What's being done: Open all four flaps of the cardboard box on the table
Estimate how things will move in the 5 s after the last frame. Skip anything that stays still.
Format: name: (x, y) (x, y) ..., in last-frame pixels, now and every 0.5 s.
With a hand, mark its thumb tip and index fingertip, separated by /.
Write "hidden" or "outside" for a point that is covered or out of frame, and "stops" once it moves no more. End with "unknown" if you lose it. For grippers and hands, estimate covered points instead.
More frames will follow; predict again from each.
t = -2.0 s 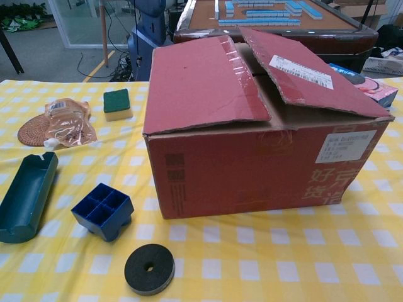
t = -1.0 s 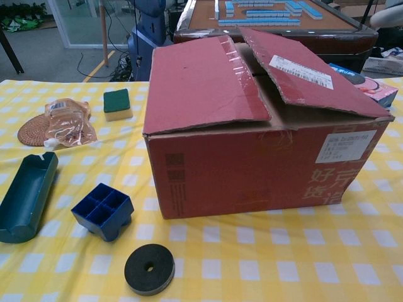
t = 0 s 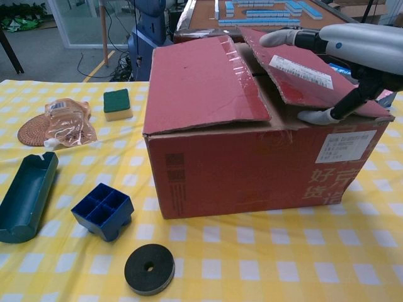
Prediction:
red cardboard box: (259, 125) (261, 121) (266, 117) (263, 126) (263, 126) (263, 126) (263, 126) (263, 126) (263, 126) (256, 126) (253, 122)
left robot hand: outside outside outside outside outside (41, 106)/(82, 71) (171, 52)/(205, 55) (247, 61)/(265, 75) (273, 69)/(278, 85) (261, 69)/(254, 89) (256, 31)/(246, 57)
right robot hand: (298, 116)/(260, 42) (310, 75)/(280, 5) outside outside outside outside outside outside outside outside outside

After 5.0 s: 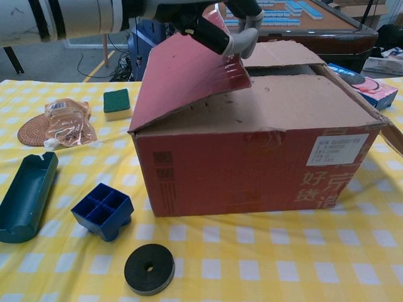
red cardboard box: (253, 122) (253, 122) (250, 121) (247, 122) (245, 126) (244, 128) (244, 128) (244, 128) (244, 128) (243, 119) (242, 115)
left robot hand: (256, 31)/(246, 57) (224, 5)/(217, 19) outside outside (62, 0)/(68, 14) (55, 16)/(72, 13) outside outside outside outside outside
right robot hand: outside outside outside outside outside outside (359, 50)/(331, 0) (303, 63)/(276, 18) (286, 70)/(259, 27) (281, 35)/(258, 8) (277, 7)/(256, 0)

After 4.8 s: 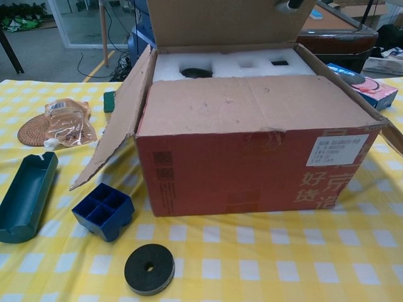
red cardboard box: (242, 115) (242, 115) (244, 124) (244, 128) (244, 128) (244, 128) (244, 128) (244, 128) (244, 128) (245, 126) (246, 118)
right robot hand: (277, 7)/(256, 0) outside outside outside outside (330, 32)/(294, 60) (326, 44)/(292, 72) (331, 41)/(295, 72) (342, 28)/(300, 60) (354, 12)/(303, 42) (363, 3)/(312, 16)

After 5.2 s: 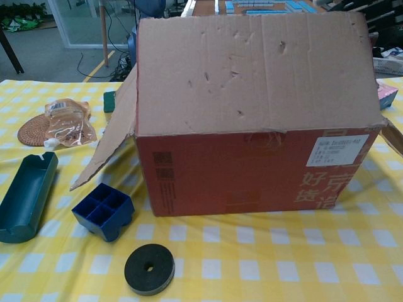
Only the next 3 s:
red cardboard box: (246, 115) (246, 108) (245, 108) (243, 111) (246, 145) (247, 159) (247, 160)
right robot hand: (367, 0)/(317, 5) outside outside (402, 0)/(366, 8) (402, 5)/(364, 10) (402, 29)/(380, 23) outside

